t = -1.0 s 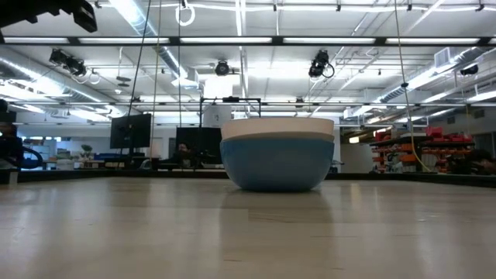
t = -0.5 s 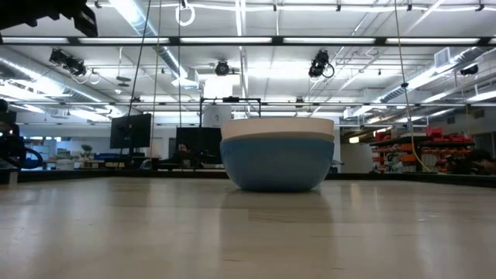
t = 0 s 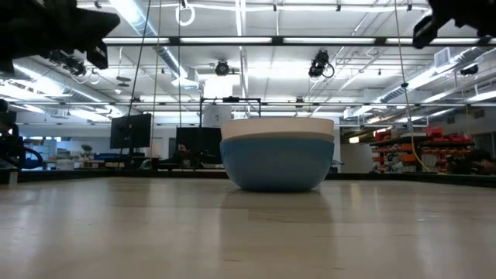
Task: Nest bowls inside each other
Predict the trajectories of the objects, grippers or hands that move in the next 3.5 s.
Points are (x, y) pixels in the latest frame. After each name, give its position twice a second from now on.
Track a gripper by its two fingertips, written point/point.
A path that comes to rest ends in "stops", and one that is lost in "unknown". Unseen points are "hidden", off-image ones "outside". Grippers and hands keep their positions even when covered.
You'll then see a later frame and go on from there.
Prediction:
robot's left gripper: (118, 19)/(116, 17) (129, 51)/(127, 49) (128, 64)/(128, 63) (130, 53)/(129, 51) (134, 61)/(133, 60) (134, 69)/(134, 69) (137, 87)/(138, 87) (137, 88)/(138, 87)
robot's right gripper: outside (396, 18)/(395, 19) (390, 40)/(389, 41) (390, 42)/(389, 44) (389, 48)/(388, 49) (389, 69)/(388, 70) (387, 79)/(386, 80) (387, 79)/(386, 80)

